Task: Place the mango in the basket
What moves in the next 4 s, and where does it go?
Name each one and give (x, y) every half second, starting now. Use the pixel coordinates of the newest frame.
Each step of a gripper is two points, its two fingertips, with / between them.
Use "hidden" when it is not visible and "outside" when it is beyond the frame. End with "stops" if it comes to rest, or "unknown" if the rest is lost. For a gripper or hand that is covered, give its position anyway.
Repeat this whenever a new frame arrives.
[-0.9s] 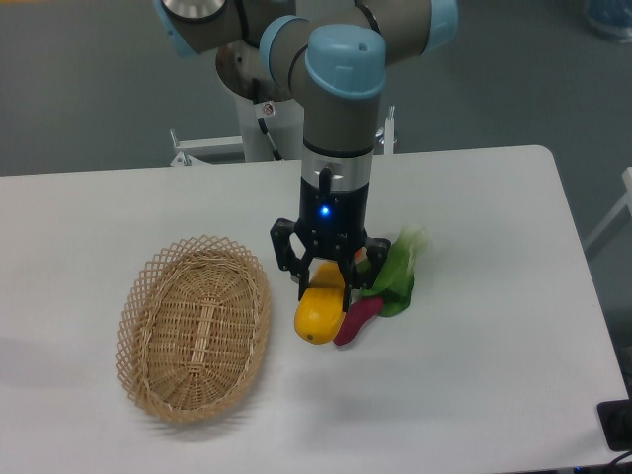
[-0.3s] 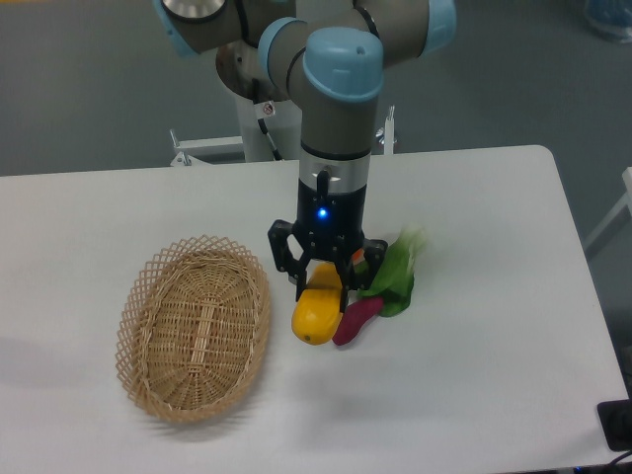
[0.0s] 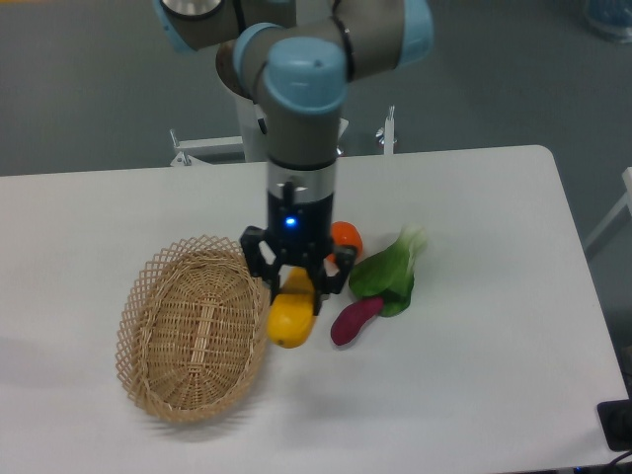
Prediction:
yellow mango: (293, 304) (229, 308) (196, 322) (194, 327) stops
gripper: (315, 310)/(285, 304) (252, 310)/(223, 304) (211, 325)/(186, 317) (207, 335)/(184, 327) (206, 339)/(183, 330) (216, 340)/(168, 321) (226, 336)/(177, 317) (265, 321)/(215, 301) (304, 301)/(255, 276)

